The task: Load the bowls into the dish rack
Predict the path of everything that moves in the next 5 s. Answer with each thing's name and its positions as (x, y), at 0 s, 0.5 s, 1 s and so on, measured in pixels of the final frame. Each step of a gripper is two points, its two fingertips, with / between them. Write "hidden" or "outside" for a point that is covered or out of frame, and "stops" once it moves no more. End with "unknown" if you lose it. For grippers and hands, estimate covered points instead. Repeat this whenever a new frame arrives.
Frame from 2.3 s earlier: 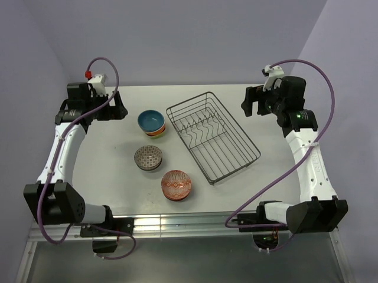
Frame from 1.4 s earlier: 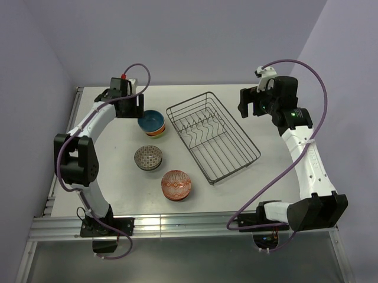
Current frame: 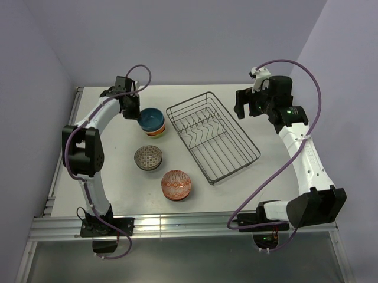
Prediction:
blue bowl: (151, 120) (159, 118) (167, 124) (173, 139) (173, 140) (174, 141) (182, 127) (191, 109) (200, 100) (209, 97) (210, 100)
robot's left gripper: (140, 119)/(140, 119) (148, 111)/(148, 111) (164, 129)/(165, 129) (171, 140)/(171, 140) (174, 141)/(174, 141) (174, 142)/(174, 142) (172, 143)/(177, 140) (141, 114)/(151, 108) (134, 103)/(146, 99) (136, 108)/(148, 103) (136, 109)/(148, 103)
robot's right gripper: (234, 109)/(254, 102) (221, 109)/(238, 94) (195, 137)/(196, 113) (188, 150)/(181, 127) (182, 149)/(176, 129) (182, 148)/(177, 135) (183, 149)/(178, 136) (189, 122)/(190, 108) (206, 98)/(214, 93) (208, 98)/(216, 95) (207, 101)/(216, 98)

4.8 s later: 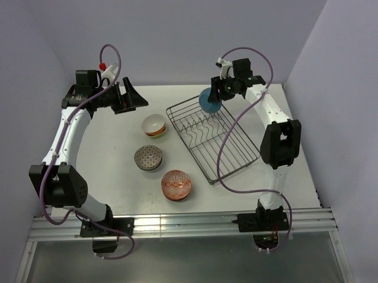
blue bowl: (210, 100) (209, 100) (208, 102) (207, 103) (206, 103) (206, 104) (207, 108) stops
robot's left gripper: (136, 108)/(148, 103) (136, 109)/(148, 103) (137, 111)/(149, 104) (138, 112)/(149, 105) (138, 113)/(150, 106) (138, 113)/(150, 106) (138, 113)/(149, 106) (135, 114)/(148, 108) (130, 113)/(144, 113) (144, 124)/(151, 133) (151, 129)/(154, 138)
robot's right gripper: (208, 101)/(216, 98) (206, 101)/(214, 98) (206, 102)/(215, 100) (205, 103)/(214, 102) (204, 103)/(213, 102) (203, 103)/(212, 102) (202, 110)/(213, 109) (199, 113)/(215, 112) (199, 106)/(216, 104) (206, 97)/(222, 94) (217, 96)/(232, 95)

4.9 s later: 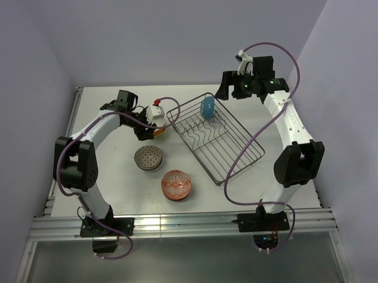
orange bowl with white interior: (154, 125) (154, 125) (152, 123) (157, 120) (168, 136) (174, 152) (176, 156) (177, 158) (177, 159) (178, 157) (186, 137)
robot's left gripper: (151, 128)/(154, 138) (154, 134)/(155, 137) (154, 134)/(154, 135) (156, 118)/(156, 118) (165, 141)/(165, 142) (168, 159)/(168, 159) (171, 163)/(170, 163) (171, 164)/(170, 164) (171, 165)/(171, 165) (171, 147)/(167, 154) (140, 89)/(148, 102)
robot's right gripper: (216, 96)/(231, 94) (217, 100)/(232, 98) (217, 99)/(232, 97) (222, 101)/(237, 88) (214, 132)/(218, 106) (194, 162)/(187, 137) (185, 166)/(178, 142) (185, 168)/(177, 146) (183, 163)/(177, 146) (187, 163)/(182, 145) (192, 134)/(196, 117)

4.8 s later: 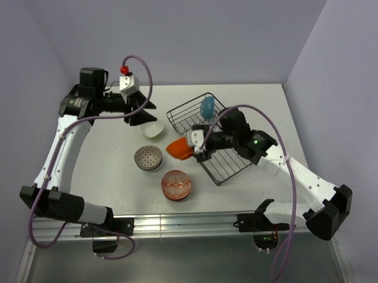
orange bowl with white interior: (180, 148) (192, 125) (201, 107) (203, 108) (200, 110) (197, 112) stops
robot's left gripper: (156, 108)/(157, 119) (131, 86)/(147, 102) (128, 91)/(146, 102) (129, 97)/(146, 107) (129, 100)/(146, 109) (128, 100)/(146, 109) (127, 101)/(145, 110) (126, 101)/(145, 110) (130, 115)/(146, 118) (133, 125)/(146, 124) (139, 128)/(146, 127)
robot's right gripper: (189, 154)/(187, 135) (196, 119)/(204, 108) (198, 110)/(210, 105) (198, 108)/(211, 105) (194, 110)/(207, 107) (192, 110)/(206, 107) (192, 111)/(205, 108) (190, 111)/(206, 107) (189, 104)/(207, 99) (194, 110)/(209, 95) (198, 124)/(210, 108)

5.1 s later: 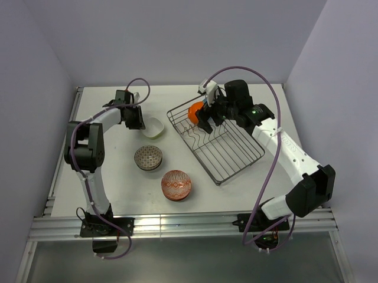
green bowl with white interior: (152, 129) (156, 123) (165, 120) (174, 136) (177, 144) (177, 146) (177, 147) (176, 146) (181, 133) (186, 121) (191, 113)
robot's left gripper: (142, 128)/(145, 128) (148, 123)/(149, 123) (162, 119)/(162, 119) (176, 141)/(176, 140) (178, 145)/(178, 145) (179, 146)/(179, 146) (179, 146)/(180, 145) (149, 111)/(156, 107) (126, 97)/(137, 95) (127, 105)/(138, 101) (128, 106)/(139, 102)
robot's right gripper: (198, 125)/(210, 108) (198, 122)/(209, 105) (201, 127)/(204, 103) (196, 151)/(191, 128) (188, 150)/(181, 129) (185, 149)/(180, 132) (186, 149)/(181, 135) (186, 149)/(182, 133) (187, 113)/(194, 103) (187, 113)/(197, 109) (188, 111)/(198, 109)

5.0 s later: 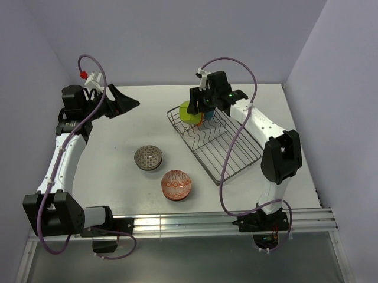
green bowl with white interior: (191, 113) (190, 114) (188, 116) (186, 117) (185, 118) stops
brown patterned bowl: (148, 157) (148, 157) (148, 157) (148, 157) (148, 157) (148, 157) (148, 157) (148, 157) (148, 157) (148, 150) (148, 135)
robot's left gripper: (128, 106)/(139, 102) (128, 106)/(138, 102) (128, 108)/(139, 104) (128, 109)/(139, 105) (128, 111)/(139, 106) (125, 111)/(138, 107) (115, 109)/(131, 112) (143, 150)/(149, 164) (145, 160)/(144, 172) (146, 166)/(146, 167) (146, 156)/(146, 157)
robot's right gripper: (188, 111)/(198, 109) (186, 112)/(197, 110) (185, 113)/(196, 110) (183, 115)/(193, 112) (181, 114)/(193, 111) (179, 114)/(194, 110) (184, 99)/(202, 90) (215, 105)/(233, 96) (227, 120)/(242, 115) (225, 123)/(239, 119) (222, 115)/(236, 116)

